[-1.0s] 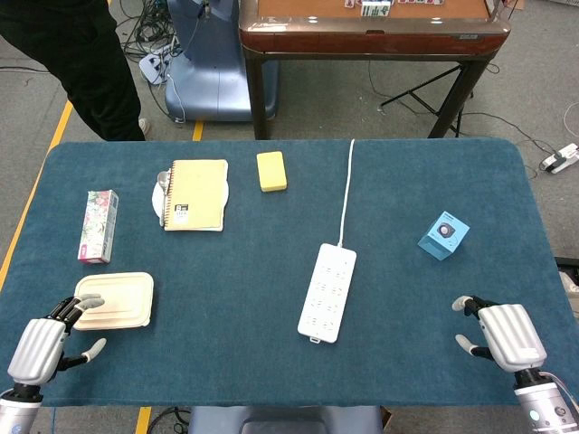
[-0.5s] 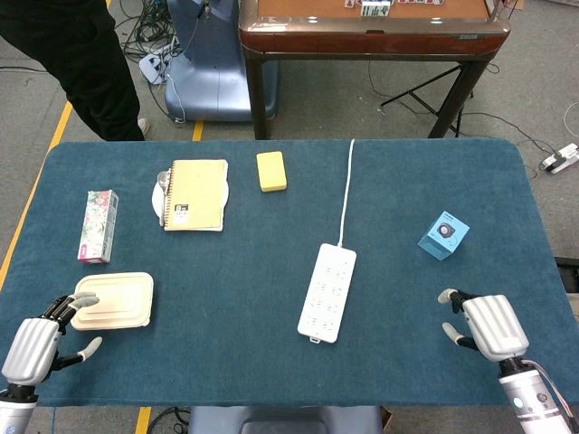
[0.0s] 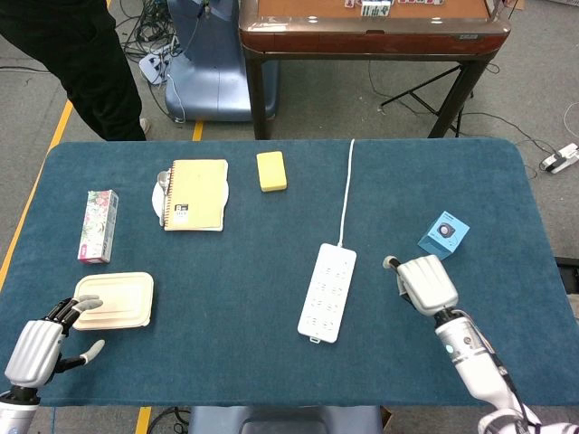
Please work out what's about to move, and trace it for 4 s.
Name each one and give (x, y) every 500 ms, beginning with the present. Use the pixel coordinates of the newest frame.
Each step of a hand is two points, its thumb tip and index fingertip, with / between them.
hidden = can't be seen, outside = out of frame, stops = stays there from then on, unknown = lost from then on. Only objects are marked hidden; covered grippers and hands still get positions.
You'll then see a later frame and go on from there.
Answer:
right hand: (400, 288)/(385, 265) (362, 284)/(349, 260) (348, 280)/(336, 256) (347, 280)/(336, 256) (348, 281)/(337, 257) (346, 278)/(333, 252) (356, 279)/(342, 249) (391, 292)/(379, 260) (422, 307)/(412, 272)

